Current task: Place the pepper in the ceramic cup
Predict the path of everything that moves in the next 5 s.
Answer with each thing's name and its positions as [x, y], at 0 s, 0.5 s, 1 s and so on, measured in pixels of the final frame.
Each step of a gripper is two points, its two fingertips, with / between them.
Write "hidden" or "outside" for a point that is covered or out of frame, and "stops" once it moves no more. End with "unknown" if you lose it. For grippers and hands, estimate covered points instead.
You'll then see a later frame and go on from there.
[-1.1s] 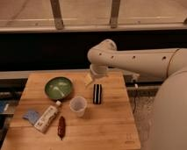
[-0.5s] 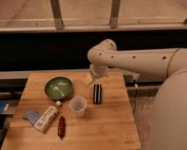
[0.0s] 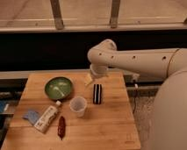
robot's right gripper: [88, 85]/[105, 76] [88, 85]/[105, 76] [88, 85]/[105, 76] [81, 92]/[98, 81] [62, 99]/[79, 84] [58, 101]/[75, 86] [52, 109]/[67, 91] [48, 117]/[62, 98] [51, 121]/[65, 104] [54, 125]/[70, 109] [54, 125]/[69, 110]

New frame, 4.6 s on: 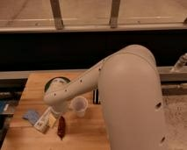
dark red pepper: [61, 128] [61, 128] [61, 128] [61, 128] [61, 129] [63, 127] [63, 116] [64, 103] [68, 94] [75, 96] [79, 101]
robot's right gripper: [54, 125]/[70, 110] [53, 126]/[69, 110] [52, 130]/[68, 114] [54, 131]/[67, 117] [58, 127]/[63, 122] [61, 122]/[61, 121] [60, 111]/[61, 110] [60, 95]/[61, 94] [65, 84]/[66, 83] [73, 88]/[74, 87] [76, 92]/[78, 91]

